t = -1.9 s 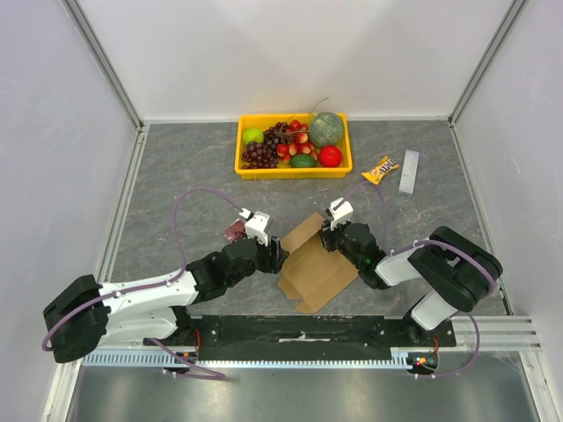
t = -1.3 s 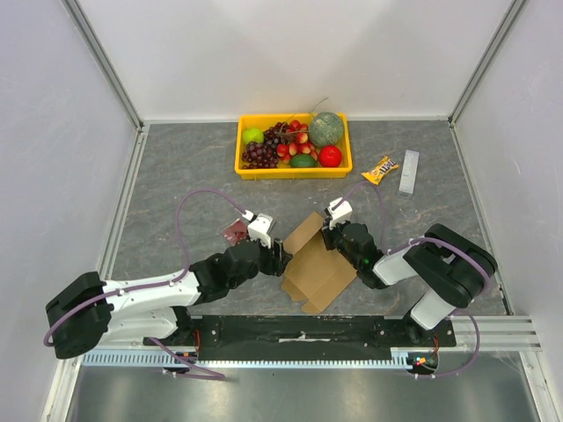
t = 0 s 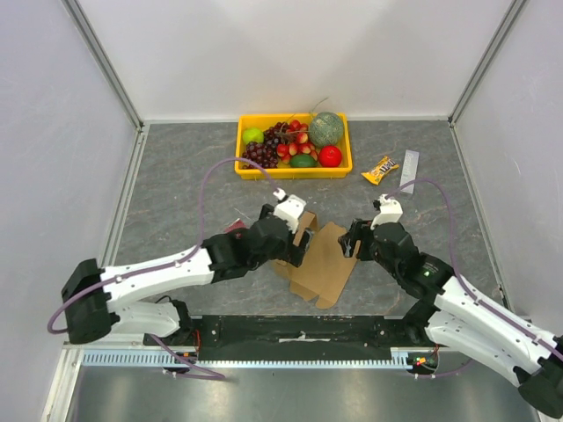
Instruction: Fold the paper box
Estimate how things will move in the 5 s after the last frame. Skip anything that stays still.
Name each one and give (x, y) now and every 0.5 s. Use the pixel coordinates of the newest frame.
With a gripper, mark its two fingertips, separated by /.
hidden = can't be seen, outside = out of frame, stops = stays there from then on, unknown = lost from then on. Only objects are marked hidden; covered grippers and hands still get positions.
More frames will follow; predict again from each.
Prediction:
robot's left gripper: (281, 230)/(307, 245) (288, 233)/(311, 252) (286, 229)/(298, 241) (289, 233)/(291, 235) (276, 240)/(276, 240) (277, 247)/(277, 247) (278, 249)/(278, 249) (276, 248)/(284, 252) (273, 229)/(294, 235) (227, 231)/(255, 229) (227, 244)/(253, 233)
robot's right gripper: (340, 239)/(361, 238) (349, 240)/(370, 240) (351, 240)/(372, 241) (351, 240)/(372, 241) (349, 233)/(372, 234) (349, 238)/(373, 242) (344, 253)/(361, 257) (344, 253)/(346, 254) (346, 250)/(346, 250) stops

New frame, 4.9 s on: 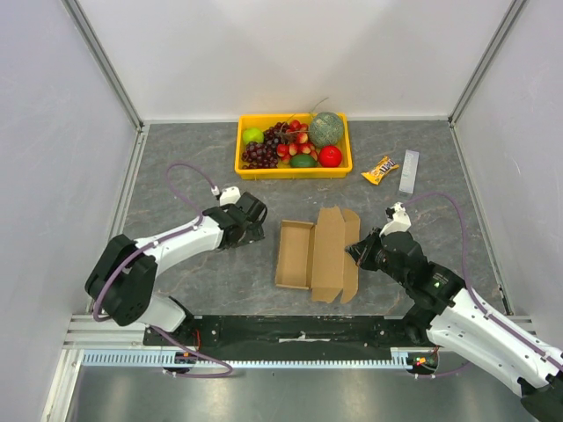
robot's left gripper: (227, 243)/(254, 235) (229, 242)/(253, 230) (223, 243)/(247, 229) (224, 241)/(248, 228) (225, 240)/(247, 228) (226, 238)/(242, 229) (227, 238)/(241, 230) (231, 229)/(241, 224) (223, 232)/(247, 219) (228, 237)/(253, 226) (230, 235)/(255, 225)

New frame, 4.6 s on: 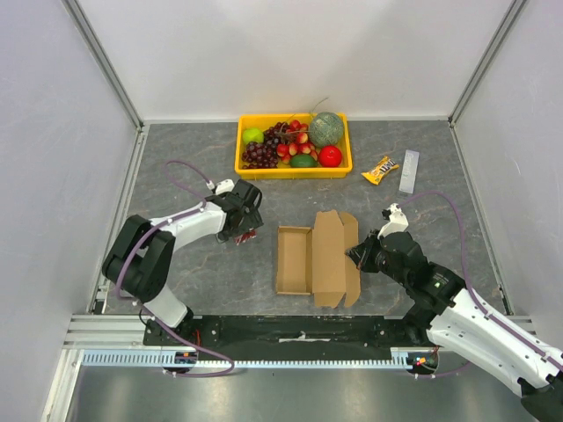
small red plastic packet: (243, 233) (243, 233) (243, 233) (243, 233) (240, 237) (240, 237) (240, 238) (241, 239) (241, 243) stops
robot's left gripper: (228, 237)/(253, 226) (230, 235)/(254, 225) (235, 232)/(254, 225) (237, 231)/(252, 226) (234, 216)/(258, 215) (239, 219)/(263, 227) (234, 220)/(256, 227) (235, 226)/(259, 231) (232, 239)/(257, 240) (229, 243)/(255, 244) (230, 243)/(256, 246)

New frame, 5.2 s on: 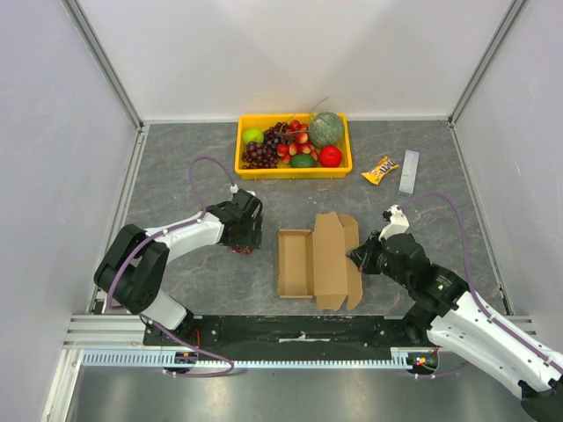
robot's left gripper: (232, 243)/(255, 246) (236, 243)/(251, 245) (235, 235)/(250, 236) (229, 225)/(257, 227) (227, 231)/(255, 232) (228, 236)/(255, 237) (229, 236)/(253, 237) (234, 236)/(249, 236) (238, 230)/(248, 230) (225, 234)/(253, 233) (218, 242)/(245, 239)

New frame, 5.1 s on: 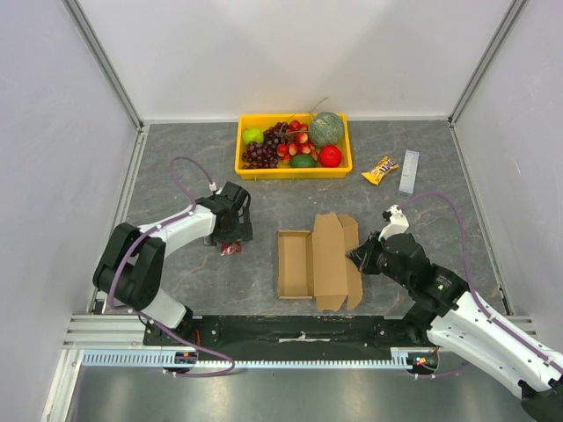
brown cardboard box: (319, 263) (319, 263) (319, 263) (319, 263) (319, 263) (319, 263) (317, 261) (314, 259) (312, 257) (319, 247) (317, 244)
small red plastic packet: (230, 244) (230, 244) (232, 244) (235, 245) (237, 234) (261, 231) (274, 250) (286, 270) (300, 287) (327, 271) (327, 266)
robot's left gripper: (217, 244)/(245, 240) (220, 243)/(245, 239) (225, 241)/(241, 239) (229, 241)/(243, 239) (232, 228)/(244, 225) (255, 222)/(267, 221) (285, 247)/(300, 249) (283, 242)/(308, 245) (243, 213)/(269, 215) (241, 217)/(267, 224) (242, 221)/(265, 230)
robot's right gripper: (348, 254)/(348, 254) (348, 254)/(348, 254) (348, 254)/(348, 254) (348, 254)/(348, 254) (348, 254)/(348, 254) (348, 254)/(348, 254) (347, 254)/(347, 254) (347, 254)/(347, 254) (329, 238)/(329, 238) (320, 220)/(320, 220) (308, 215)/(308, 215)

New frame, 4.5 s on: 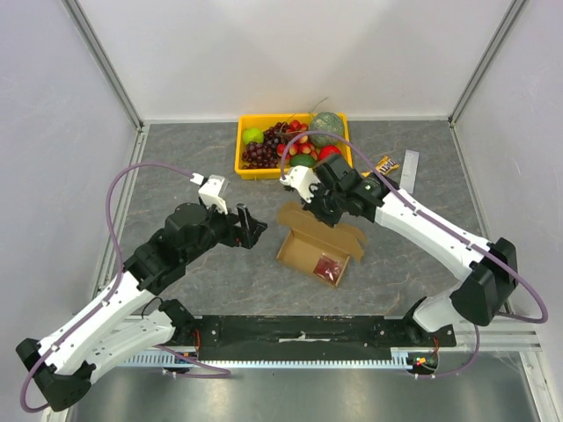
brown cardboard box: (319, 245) (317, 244) (314, 243) (313, 242) (313, 244) (313, 244) (313, 243) (313, 241) (308, 226) (311, 222) (309, 215)
small red plastic packet: (328, 268) (327, 266) (327, 263) (327, 262) (329, 263) (329, 263) (329, 263) (329, 259) (327, 242) (327, 239) (325, 234)
robot's left gripper: (241, 217)/(265, 224) (243, 222)/(266, 231) (252, 222)/(274, 237) (258, 218)/(278, 232) (268, 222)/(280, 233) (275, 226)/(281, 232) (275, 228)/(280, 232) (276, 230)/(276, 230) (272, 226)/(272, 226) (273, 211)/(273, 211) (274, 207)/(274, 207)
robot's right gripper: (318, 218)/(318, 218) (307, 215)/(307, 215) (304, 215)/(304, 215) (306, 218)/(306, 218) (307, 218)/(307, 218) (307, 218)/(307, 218) (307, 218)/(307, 218) (308, 216)/(310, 208) (346, 191)/(371, 177) (349, 199)/(366, 189) (343, 203)/(354, 195)

